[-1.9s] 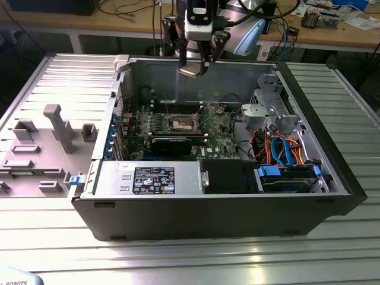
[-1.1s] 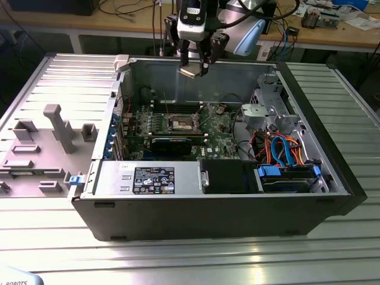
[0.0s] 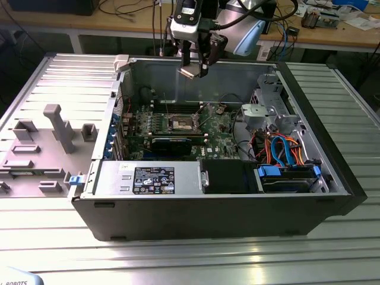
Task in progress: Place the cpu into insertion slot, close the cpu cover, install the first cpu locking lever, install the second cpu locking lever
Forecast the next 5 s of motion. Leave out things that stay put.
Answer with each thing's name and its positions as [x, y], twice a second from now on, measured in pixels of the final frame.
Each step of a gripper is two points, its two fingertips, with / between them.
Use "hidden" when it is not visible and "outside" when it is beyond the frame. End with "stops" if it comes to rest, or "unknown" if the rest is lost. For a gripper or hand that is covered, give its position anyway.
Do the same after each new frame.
gripper: [201, 75]/[187, 67] [201, 76]/[188, 67] [201, 76]/[189, 67] [201, 77]/[190, 67] [199, 78]/[190, 67] [199, 79]/[192, 68] [198, 80]/[193, 68] stops

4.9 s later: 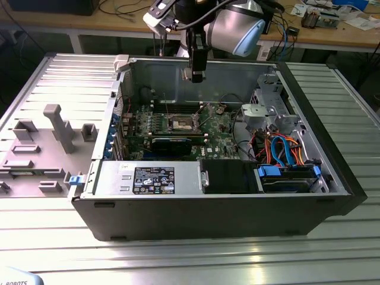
square silver CPU: [193, 74] [193, 74] [192, 74] [192, 75] [191, 77] [190, 80] [190, 80] [189, 83] [189, 87] [189, 88] [188, 90]
gripper: [197, 81]/[194, 69] [194, 81]/[192, 70] [194, 81]/[192, 70] [193, 82]/[192, 71] [191, 84]/[190, 73] [190, 87]/[190, 76] [190, 87]/[190, 76] [190, 89]/[190, 78] [189, 93]/[190, 82] [190, 97]/[189, 85] [190, 98]/[189, 86]

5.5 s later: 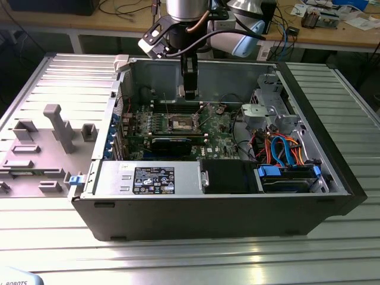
square silver CPU: [188, 91] [188, 93] [188, 94] [187, 96] [186, 100] [186, 102] [186, 102] [186, 103] [185, 105] stops
gripper: [190, 98]/[189, 87] [190, 98]/[189, 87] [189, 99]/[188, 87] [189, 104]/[188, 92] [188, 109]/[187, 97] [188, 109]/[187, 98] [188, 110]/[187, 98] [188, 110]/[187, 98] [188, 113]/[187, 101] stops

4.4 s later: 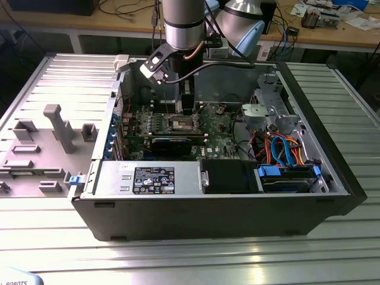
square silver CPU: [185, 107] [185, 107] [185, 107] [184, 109] [184, 112] [184, 112] [184, 112] [184, 112] [184, 114] [183, 116] [183, 119]
gripper: [187, 114]/[187, 102] [187, 114]/[187, 102] [187, 114]/[187, 102] [187, 116]/[186, 104] [187, 119]/[186, 107] [187, 119]/[186, 107] [187, 119]/[186, 107] [187, 119]/[186, 107] [186, 123]/[185, 111] [185, 127]/[185, 116] [185, 129]/[184, 117]

